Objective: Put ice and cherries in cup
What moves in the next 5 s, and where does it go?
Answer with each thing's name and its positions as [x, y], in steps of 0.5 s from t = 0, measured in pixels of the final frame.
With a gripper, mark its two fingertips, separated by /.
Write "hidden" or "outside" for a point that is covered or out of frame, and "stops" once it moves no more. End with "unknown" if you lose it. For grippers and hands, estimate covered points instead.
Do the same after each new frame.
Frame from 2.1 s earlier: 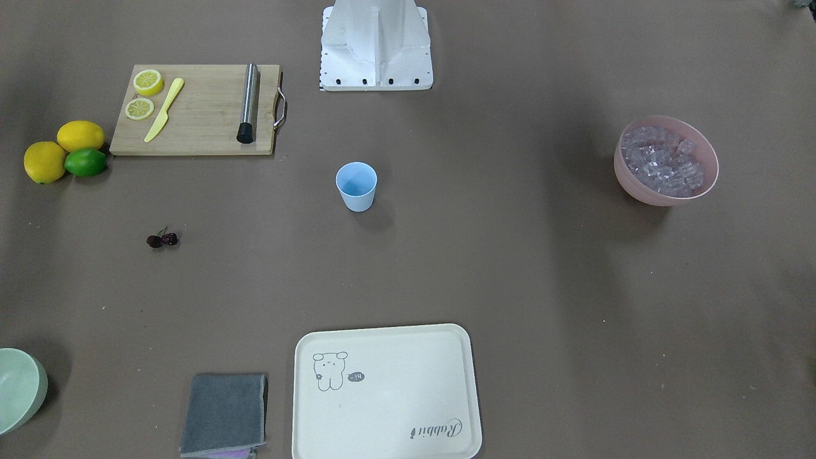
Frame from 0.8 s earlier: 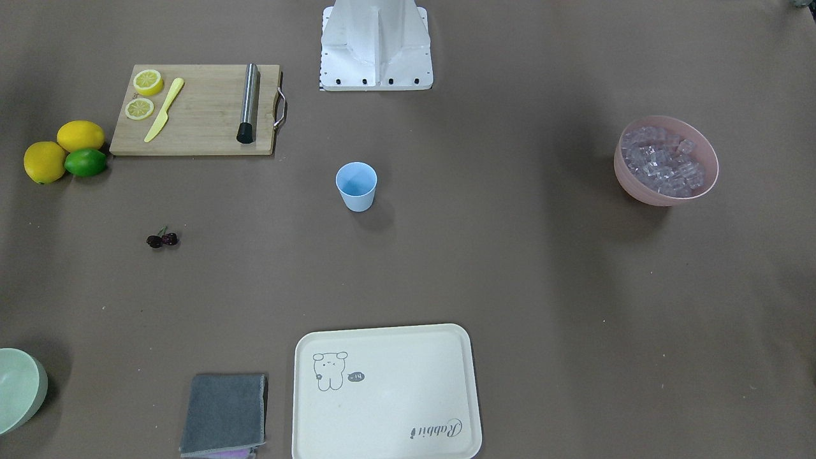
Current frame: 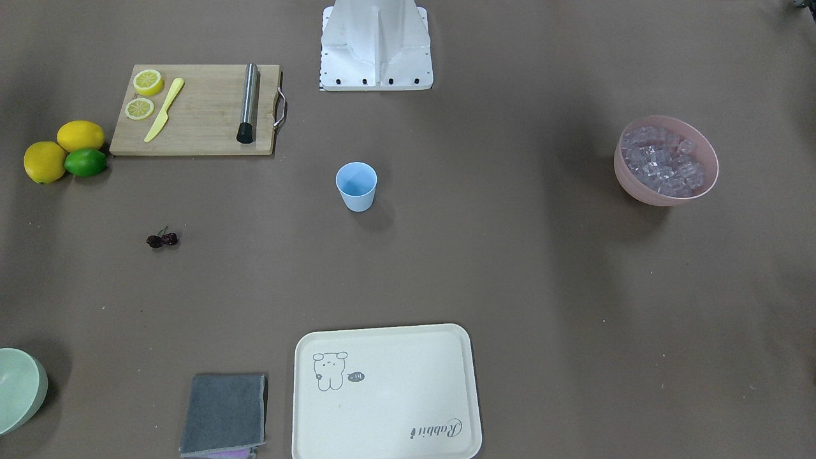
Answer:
robot's left gripper: outside outside outside outside outside outside outside outside outside outside/[763, 171] [744, 167]/[695, 156]

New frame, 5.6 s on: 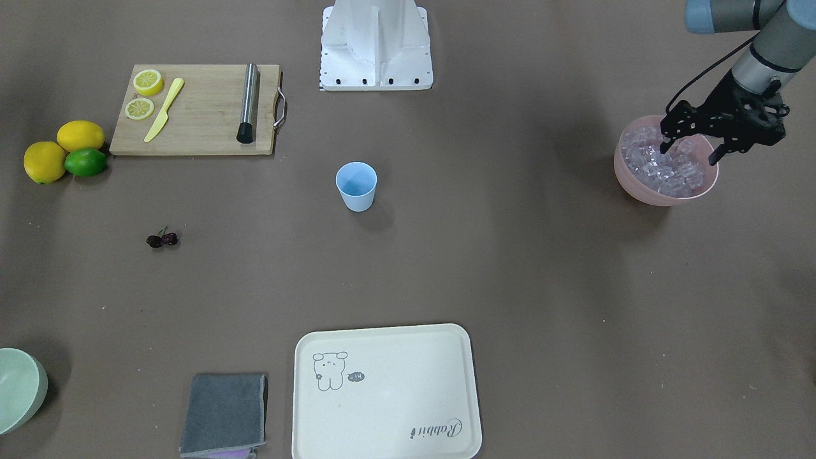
robot's left gripper: [695, 164]/[651, 153] [688, 167]/[648, 157] [675, 168]/[644, 160] [669, 172]/[644, 166] [670, 174]/[644, 167] [664, 172]/[638, 165] [656, 170]/[642, 166] [653, 168]/[649, 167] [669, 168]/[637, 159] [673, 168]/[639, 159] [676, 166]/[637, 156]

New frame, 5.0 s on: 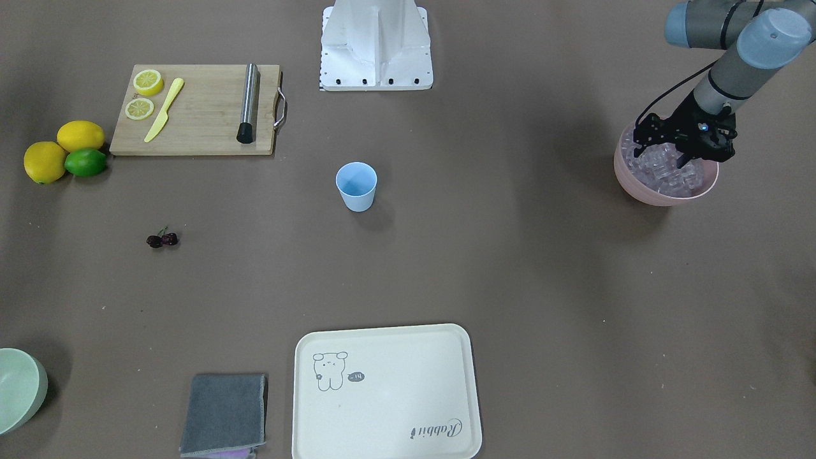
clear ice cube: [651, 159] [651, 159] [651, 159] [651, 159] [651, 158] [650, 157] [658, 156] [666, 154] [670, 152] [585, 156] [476, 158]
robot's left gripper: [676, 166]/[637, 156] [673, 166]/[632, 155] [670, 165]/[630, 154] [670, 162]/[631, 152] [665, 162]/[634, 153] [659, 162]/[638, 156] [662, 162]/[641, 156] [690, 154]/[667, 148] [697, 152]/[673, 146] [606, 162]/[583, 152] [466, 171]/[443, 161]

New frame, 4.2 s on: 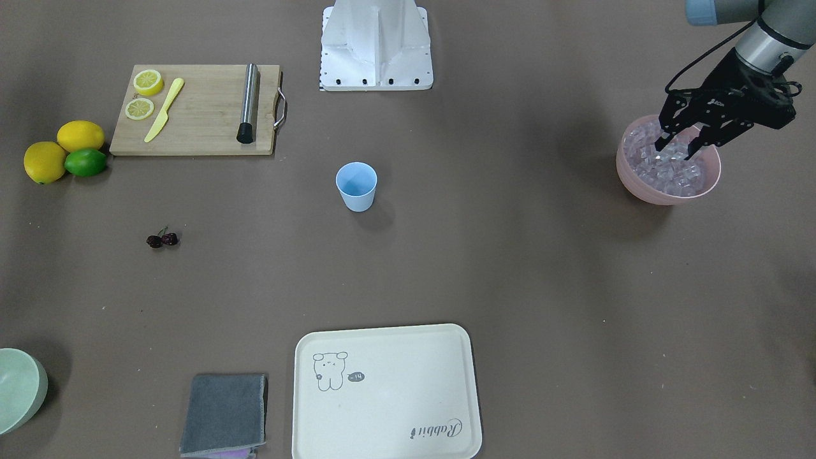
clear ice cube: [672, 152] [534, 159] [445, 157] [377, 155] [366, 160] [358, 166] [360, 177] [362, 188] stops
robot's left gripper: [681, 157]/[657, 149] [548, 164]/[525, 153] [435, 169]/[412, 159] [386, 161]/[364, 151] [371, 166]/[348, 157] [364, 173]/[340, 165] [373, 176]/[331, 160] [400, 179]/[356, 163] [512, 166]/[465, 152] [658, 154]/[607, 146] [709, 149]/[660, 138]

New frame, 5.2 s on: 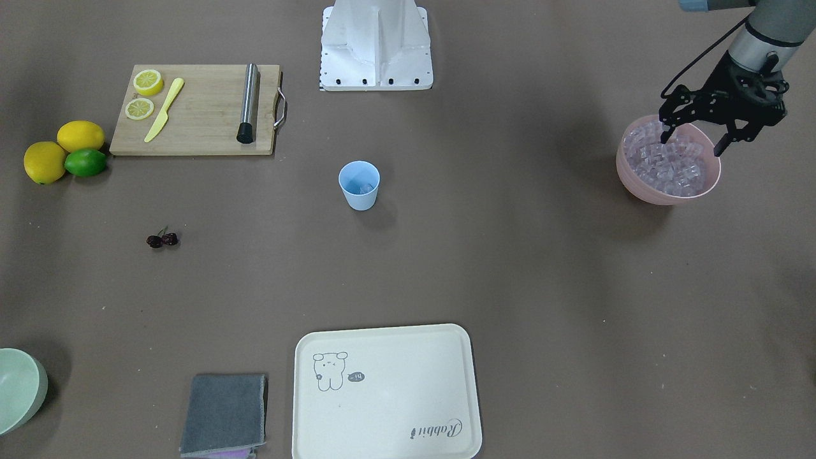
robot's left gripper: [714, 155]/[665, 143] [716, 168]/[668, 158] [696, 181]/[652, 171] [692, 184]/[652, 175] [692, 186]/[655, 177] [691, 187]/[656, 179] [691, 189]/[656, 181] [689, 191]/[656, 184] [685, 190]/[661, 185] [680, 188]/[667, 185] [678, 186]/[667, 184]

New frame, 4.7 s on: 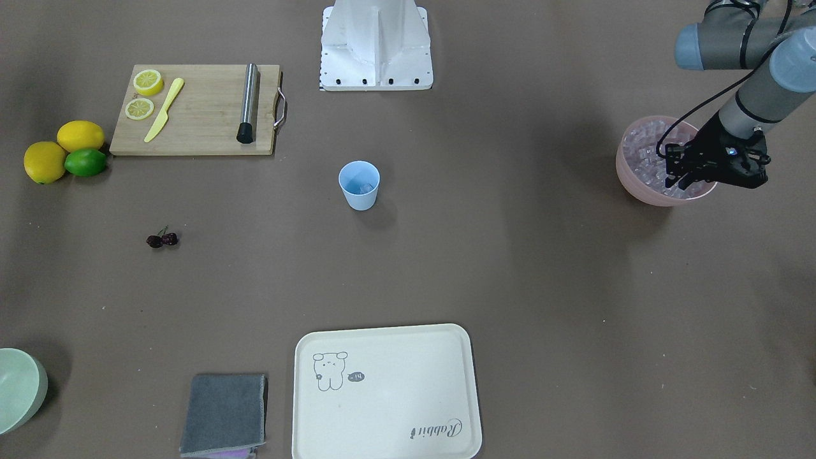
clear ice cube: [673, 190] [681, 181] [689, 173] [657, 179] [578, 189] [493, 179] [408, 170] [370, 172] [366, 183] [363, 190] [363, 190]
robot's left gripper: [678, 187]/[668, 185] [680, 183]/[670, 180] [702, 166]/[691, 163] [676, 177]/[665, 174] [558, 186]/[547, 183] [432, 162]/[421, 159] [379, 158]/[369, 155] [373, 169]/[363, 167] [378, 172]/[352, 166] [416, 180]/[369, 170] [510, 212]/[455, 206]
robot's right gripper: outside outside outside outside outside outside outside outside outside outside [23, 177]/outside

